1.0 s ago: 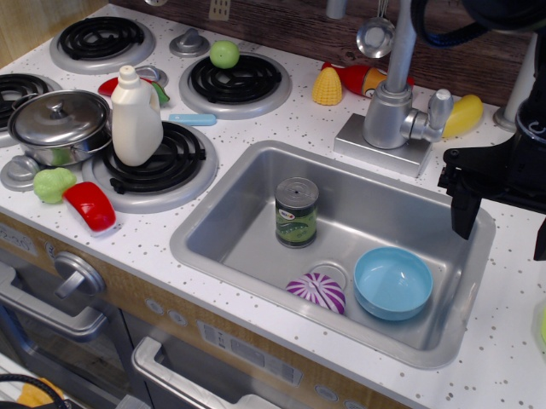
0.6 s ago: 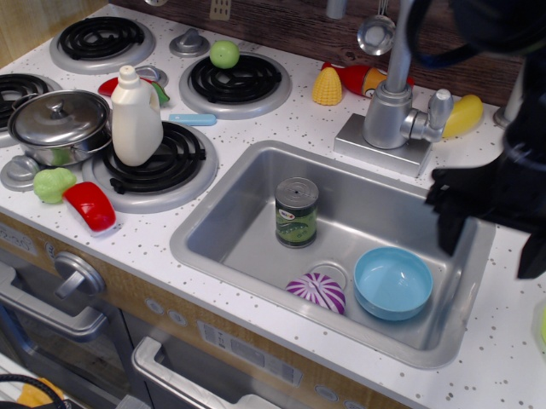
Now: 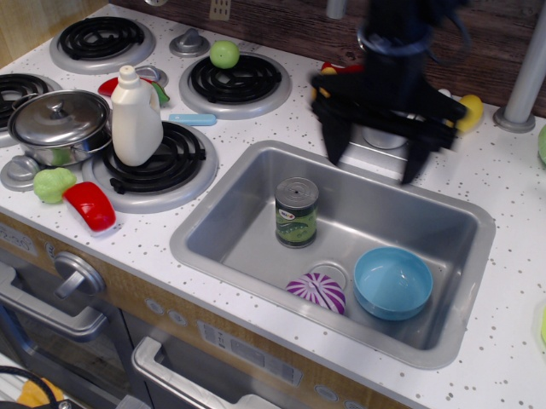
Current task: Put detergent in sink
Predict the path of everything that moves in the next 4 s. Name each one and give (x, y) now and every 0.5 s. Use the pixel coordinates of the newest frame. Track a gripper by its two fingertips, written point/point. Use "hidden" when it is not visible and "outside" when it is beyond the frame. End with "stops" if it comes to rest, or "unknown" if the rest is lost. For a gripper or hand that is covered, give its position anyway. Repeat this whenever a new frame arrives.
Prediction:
cream detergent bottle: (136, 118) (136, 118) (136, 118) (136, 118) (138, 119) (155, 129) (230, 170) (256, 237) (261, 252)
black robot gripper: (334, 164)/(406, 183) (212, 79)/(267, 109) (139, 40)/(179, 69) (122, 58)/(159, 82) (117, 82)/(152, 102) (132, 106)/(164, 122) (211, 147)/(248, 157) (236, 222)/(272, 234) (241, 239)/(274, 255)

